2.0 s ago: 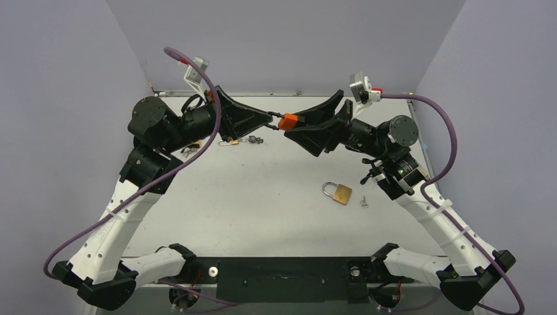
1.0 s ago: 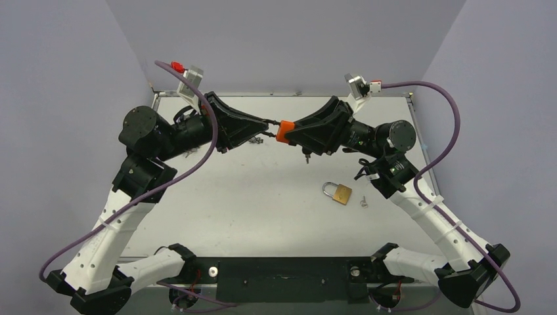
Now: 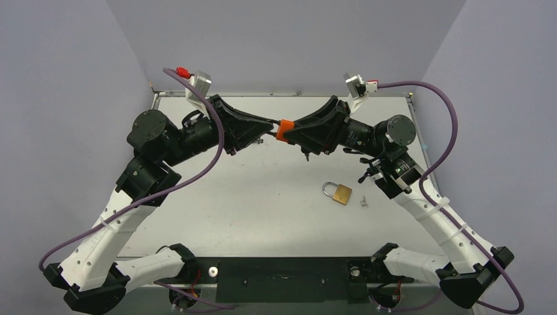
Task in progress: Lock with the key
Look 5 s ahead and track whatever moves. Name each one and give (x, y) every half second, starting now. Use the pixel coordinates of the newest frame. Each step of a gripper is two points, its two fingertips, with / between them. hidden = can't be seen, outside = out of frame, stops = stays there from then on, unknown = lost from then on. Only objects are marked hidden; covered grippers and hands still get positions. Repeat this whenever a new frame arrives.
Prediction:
orange padlock: (282, 130) (284, 128) (284, 130) (281, 136) (279, 142) (276, 140) (276, 140) (276, 145) (275, 150) (280, 165) (283, 178)
black-headed keys: (306, 149) (306, 148) (304, 148) (297, 151) (289, 154) (288, 157) (291, 159) (295, 162) (299, 165) (301, 174) (299, 185)
robot's left gripper: (276, 123)/(277, 125) (278, 122)/(279, 123) (282, 121)/(284, 123) (281, 118)/(283, 119) (272, 133)/(273, 135) (267, 130)/(268, 131) (266, 129)/(267, 131) (259, 123)/(260, 124) (250, 115)/(251, 116) (279, 168)/(282, 168) (280, 187)/(283, 187)
robot's right gripper: (283, 132)/(283, 127) (283, 130)/(284, 125) (284, 128)/(285, 122) (284, 126)/(285, 120) (295, 136)/(301, 122) (293, 148)/(296, 137) (286, 153)/(288, 149) (287, 151)/(288, 148) (295, 156)/(297, 154) (303, 181)/(305, 181) (297, 193)/(300, 193)

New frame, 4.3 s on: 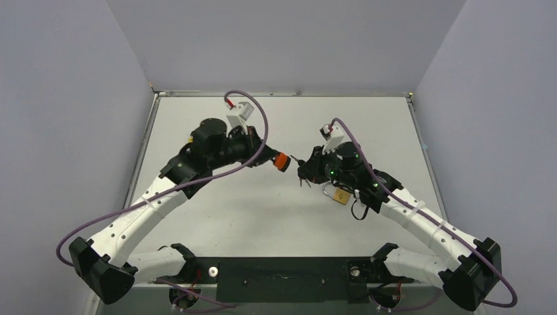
orange padlock: (279, 161) (282, 174) (285, 186) (287, 199) stops
black-headed keys: (302, 171) (300, 181) (298, 192) (296, 203) stops
robot's left gripper: (273, 152)/(276, 152) (276, 186)/(279, 186) (283, 189)/(285, 189) (283, 190)/(289, 191) (283, 184)/(295, 185) (273, 167)/(289, 167) (230, 146)/(245, 141) (217, 150)/(228, 139) (217, 152)/(226, 140) (212, 151)/(221, 139) (213, 154)/(222, 141)
robot's right gripper: (299, 168)/(302, 168) (300, 191)/(303, 191) (294, 193)/(297, 193) (293, 195)/(296, 196) (292, 194)/(301, 195) (294, 180)/(311, 182) (274, 146)/(295, 146) (257, 137)/(277, 135) (246, 136)/(262, 135) (246, 142)/(259, 139) (253, 145)/(259, 144)

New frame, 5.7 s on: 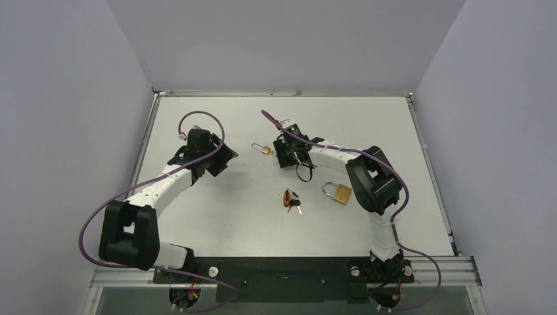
small long-shackle brass padlock: (262, 149) (262, 149) (262, 149) (263, 148) hidden hidden (269, 122) (273, 133) (280, 147) stops
key with grey figurine keychain: (280, 157) (280, 157) (280, 157) (281, 158) (282, 159) (284, 156) (286, 149) (282, 154) (292, 171) stops
robot's left gripper: (225, 166)/(235, 155) (224, 166)/(235, 155) (216, 163)/(226, 151) (215, 163)/(225, 152) (218, 166)/(228, 155) (228, 146)/(239, 138) (230, 116)/(240, 116) (240, 109)/(245, 121) (257, 125)/(255, 140) (266, 134)/(264, 145) (268, 138)/(266, 147)
robot's right gripper: (281, 163)/(292, 159) (267, 149)/(284, 142) (259, 151)/(272, 144) (261, 154)/(269, 149) (264, 155)/(269, 152) (263, 139)/(269, 135) (268, 129)/(274, 124) (278, 143)/(282, 137) (288, 159)/(290, 151) (285, 160)/(287, 153) (283, 161)/(285, 154)

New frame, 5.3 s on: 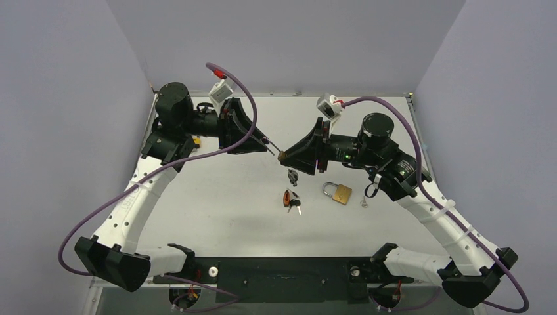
small long-shackle brass padlock: (275, 150) (275, 150) (279, 144) (283, 130) (283, 113) (284, 108) (287, 111) (288, 111) (287, 113) (286, 115) (283, 120)
key with grey figurine keychain: (292, 174) (286, 173) hidden (297, 139) (297, 130) (298, 127) (301, 130) (300, 129) (300, 132) (300, 137) (291, 145)
robot's left gripper: (269, 140)/(268, 147) (269, 141)/(269, 145) (274, 136)/(274, 138) (273, 123)/(274, 124) (270, 104)/(271, 105) (273, 99)/(273, 100) (276, 103)/(277, 104) (276, 104)/(277, 105) (276, 103)/(277, 104) (274, 107)/(276, 108) (276, 109)/(277, 110)
robot's right gripper: (281, 160)/(284, 153) (281, 161)/(284, 153) (279, 161)/(288, 145) (290, 134)/(298, 117) (294, 125)/(295, 109) (299, 119)/(301, 104) (304, 114)/(308, 99) (294, 115)/(296, 106) (293, 115)/(294, 110) (291, 122)/(291, 118) (283, 129)/(284, 124)

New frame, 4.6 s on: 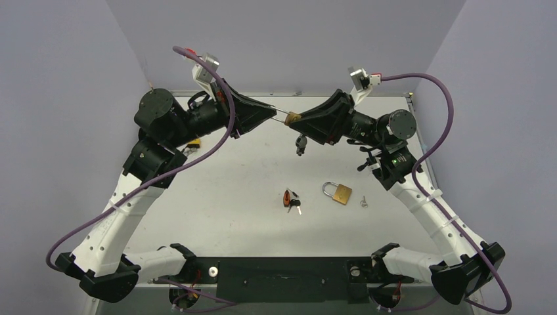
small long-shackle brass padlock: (285, 116) (283, 120) (283, 118) (283, 114) (283, 110) (279, 113) (274, 121) (275, 123) (274, 123) (272, 121) (268, 121)
key with grey figurine keychain: (301, 141) (291, 145) (294, 145) (291, 137) (289, 130) (287, 132) (283, 142) (284, 146) (284, 145) (279, 140) (279, 138)
robot's left gripper: (274, 107)/(275, 109) (276, 109)/(278, 111) (278, 110)/(279, 112) (281, 106)/(283, 107) (282, 102)/(283, 104) (272, 102)/(274, 104) (267, 109)/(269, 110) (268, 111)/(270, 111) (267, 111)/(269, 111) (265, 109)/(267, 110) (261, 109)/(262, 109)
robot's right gripper: (290, 123)/(290, 119) (283, 128)/(284, 123) (283, 126)/(284, 122) (281, 121)/(283, 117) (280, 117)/(281, 112) (278, 120)/(279, 115) (288, 127)/(294, 113) (286, 133)/(293, 121) (280, 136)/(287, 128) (282, 135)/(283, 133) (283, 135)/(284, 134)

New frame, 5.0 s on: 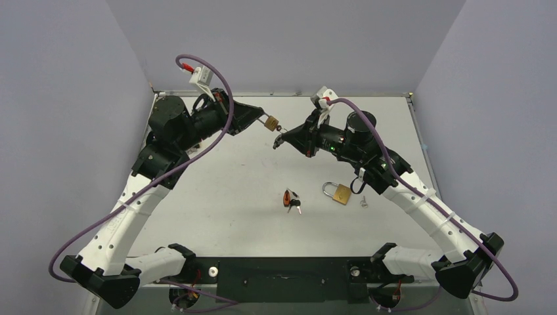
small long-shackle brass padlock: (268, 121) (259, 111) (256, 143) (254, 175) (254, 195) (257, 195) stops
key with grey figurine keychain: (279, 137) (281, 142) (278, 160) (275, 178) (271, 190) (268, 193) (266, 194) (266, 185) stops
robot's left gripper: (261, 109)/(262, 109) (250, 99)/(252, 99) (244, 121)/(246, 121) (247, 181)/(249, 180) (249, 189)/(251, 189) (253, 188)/(255, 188) (252, 188)/(257, 187) (249, 177)/(262, 175) (230, 154)/(244, 149) (192, 144)/(205, 134) (182, 143)/(197, 135)
robot's right gripper: (283, 135)/(284, 133) (284, 140)/(285, 138) (278, 143)/(279, 141) (269, 177)/(271, 176) (267, 190)/(268, 189) (264, 191)/(265, 191) (263, 189)/(265, 189) (265, 186)/(269, 186) (263, 176)/(277, 174) (272, 155)/(291, 154) (277, 156)/(296, 155)

